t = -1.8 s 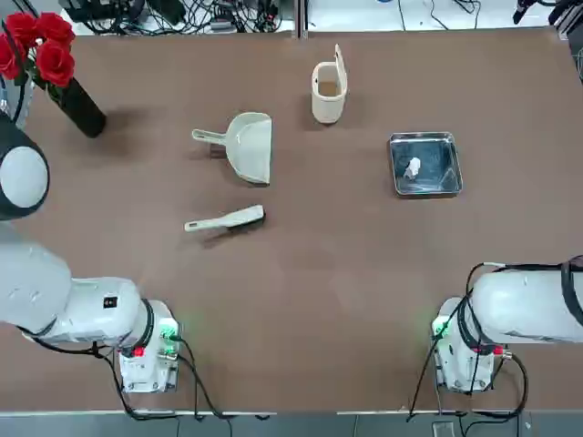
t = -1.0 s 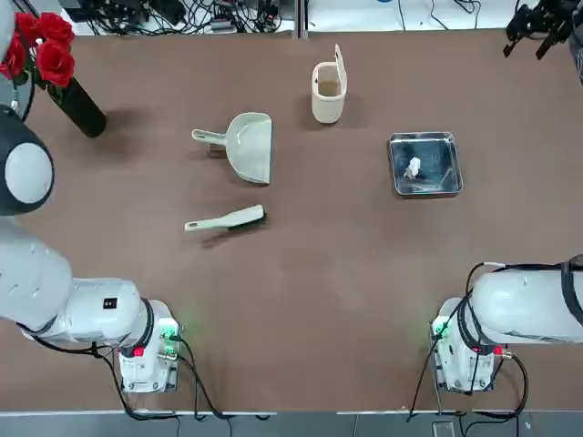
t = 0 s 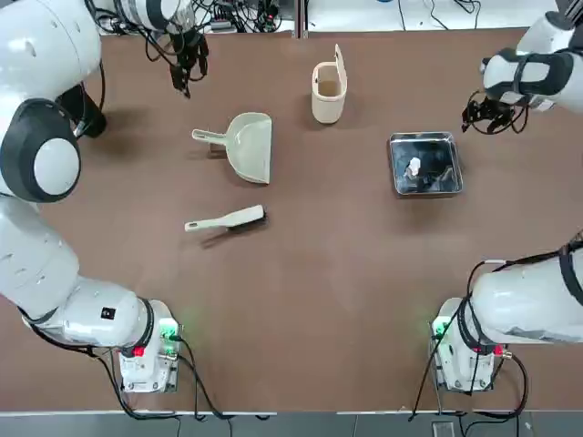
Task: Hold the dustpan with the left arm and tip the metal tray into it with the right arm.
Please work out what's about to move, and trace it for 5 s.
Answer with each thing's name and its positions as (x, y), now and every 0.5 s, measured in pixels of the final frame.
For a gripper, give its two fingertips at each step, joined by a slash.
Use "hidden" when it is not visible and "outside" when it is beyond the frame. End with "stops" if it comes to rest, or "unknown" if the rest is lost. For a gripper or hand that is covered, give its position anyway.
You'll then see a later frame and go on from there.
pale green dustpan: (242, 146) (242, 146) (242, 146) (242, 146) (242, 145) (243, 145) (243, 144) (243, 145) (250, 127) (274, 129) (303, 141)
metal tray: (425, 164) (425, 164) (425, 164) (425, 164) (425, 163) (424, 161) (423, 159) (425, 140) (427, 123) (426, 112) (412, 105)
crumpled white paper: (413, 168) (413, 168) (413, 168) (413, 168) (412, 167) (411, 165) (410, 163) (401, 143) (395, 125) (393, 112) (377, 106)
left gripper: (189, 98)/(203, 76) (196, 124)/(206, 101) (202, 145)/(209, 123) (207, 152)/(212, 133) (210, 151)/(213, 137) (211, 146)/(215, 133) (212, 141)/(216, 130) (212, 146)/(216, 133) (217, 129)/(221, 117) (242, 130)/(245, 119) (272, 144)/(275, 132)
right gripper: (464, 130)/(489, 133) (456, 140)/(478, 145) (450, 149)/(467, 156) (449, 153)/(463, 159) (451, 154)/(459, 158) (450, 152)/(458, 155) (449, 149)/(456, 152) (452, 129)/(459, 131) (457, 109)/(463, 112) (457, 96)/(464, 98) (444, 85)/(450, 88)

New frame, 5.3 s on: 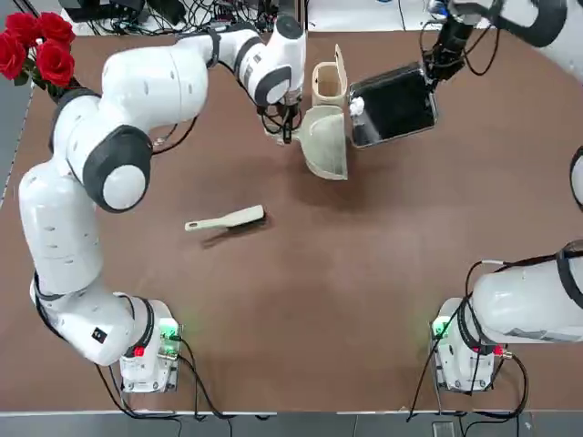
pale green dustpan: (316, 140) (322, 144) (322, 144) (322, 144) (318, 145) (306, 139) (289, 136) (270, 116) (266, 77) (270, 48) (283, 30)
metal tray: (393, 105) (373, 107) (365, 107) (359, 104) (362, 98) (382, 86) (416, 81) (437, 107) (443, 132) (436, 151) (435, 156)
crumpled white paper: (357, 106) (339, 114) (333, 118) (322, 142) (319, 139) (308, 133) (291, 128) (272, 108) (267, 70) (274, 46) (295, 46)
left gripper: (286, 144)/(289, 132) (291, 147)/(293, 136) (291, 147)/(293, 136) (291, 147)/(293, 136) (287, 148)/(290, 136) (275, 141)/(278, 129) (258, 131)/(260, 120) (238, 112)/(240, 100) (232, 81)/(234, 67) (236, 53)/(239, 39) (252, 33)/(254, 21)
right gripper: (426, 81)/(432, 84) (404, 78)/(409, 80) (384, 75)/(390, 76) (373, 71)/(379, 73) (376, 66)/(382, 67) (407, 52)/(412, 54) (451, 50)/(457, 52) (471, 84)/(478, 86) (474, 114)/(480, 116) (465, 137)/(471, 138) (463, 141)/(470, 143)

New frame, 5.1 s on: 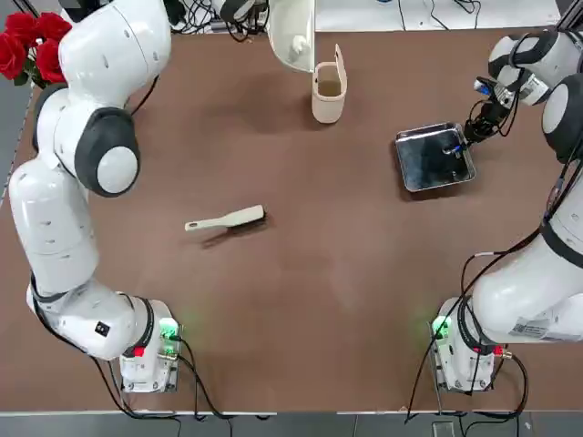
pale green dustpan: (286, 26) (298, 12) (304, 13) (310, 19) (309, 18) (299, 20) (261, 46) (247, 109) (242, 132) (240, 147) (240, 148)
crumpled white paper: (299, 46) (314, 43) (319, 47) (322, 54) hidden hidden hidden hidden hidden hidden hidden
left gripper: (255, 29)/(257, 17) (270, 16)/(271, 5) (276, 11)/(276, 1) (282, 11)/(282, 2) (279, 14)/(279, 4) (266, 23)/(267, 12) (228, 62)/(229, 48) (216, 118)/(217, 106) (211, 136)/(213, 125) (209, 151)/(212, 136) (207, 142)/(211, 122)
right gripper: (463, 142)/(469, 144) (461, 139)/(468, 149) (473, 115)/(486, 122) (488, 84)/(511, 84) (489, 55)/(517, 52) (488, 33)/(521, 29) (496, 28)/(531, 27) (501, 30)/(537, 29) (501, 28)/(537, 28) (497, 28)/(532, 28) (495, 28)/(530, 30)

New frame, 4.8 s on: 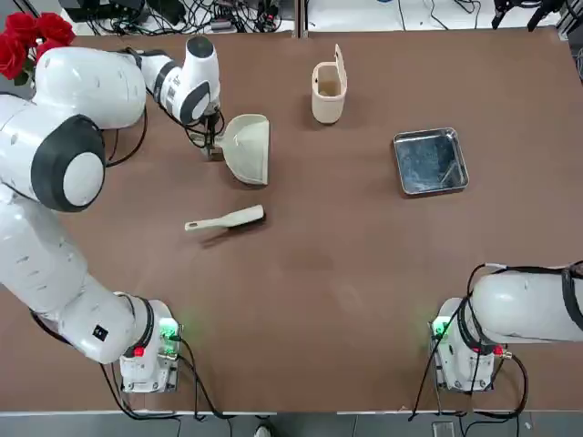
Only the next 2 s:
left gripper: (208, 155)/(211, 135) (206, 123)/(211, 102) (167, 65)/(174, 41) outside outside

